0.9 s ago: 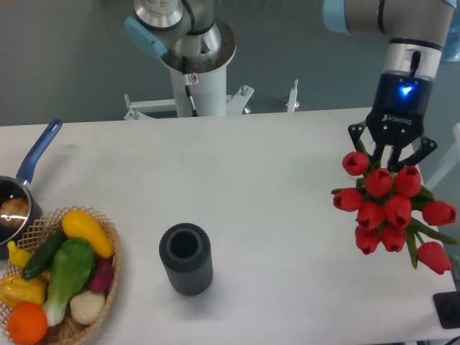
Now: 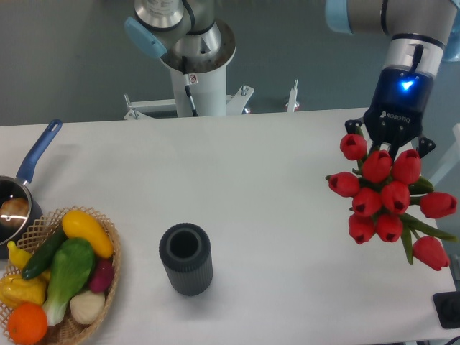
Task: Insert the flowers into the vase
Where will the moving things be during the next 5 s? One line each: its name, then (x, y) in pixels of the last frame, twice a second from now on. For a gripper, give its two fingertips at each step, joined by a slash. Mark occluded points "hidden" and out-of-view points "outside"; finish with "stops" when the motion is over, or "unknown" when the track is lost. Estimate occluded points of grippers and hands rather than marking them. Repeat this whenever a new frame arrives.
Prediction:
red tulip bouquet: (387, 194) (356, 196) (313, 195) (261, 187) (209, 180) (181, 172) (179, 171) (176, 177) (173, 185) (174, 196) (180, 205)
gripper: (373, 191)/(365, 189) (359, 205)/(350, 202) (309, 215)/(301, 210) (248, 219)/(241, 213) (199, 220)/(193, 214) (188, 211)/(183, 205) (184, 209)/(180, 203) (181, 211)/(176, 205) (180, 220)/(176, 214) (178, 227)/(174, 221) (182, 232)/(178, 226)

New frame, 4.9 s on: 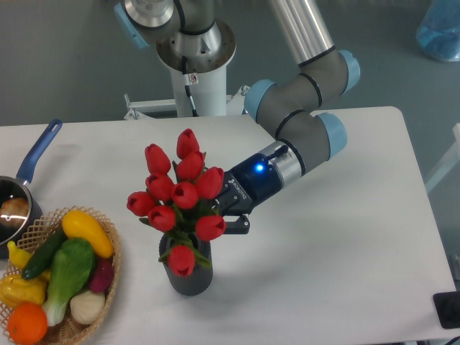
red tulip bouquet: (180, 204) (183, 210) (186, 216) (188, 221) (190, 225) (191, 227) (191, 229) (185, 234) (189, 246) stops
gripper: (182, 232)/(177, 225) (184, 234)/(180, 228) (186, 239)/(181, 233) (188, 242)/(184, 236) (190, 245)/(185, 239) (192, 248)/(187, 241) (192, 249)/(187, 242) (196, 253)/(185, 239) (201, 257)/(183, 233) (211, 261)/(184, 224) (238, 257)/(208, 224)

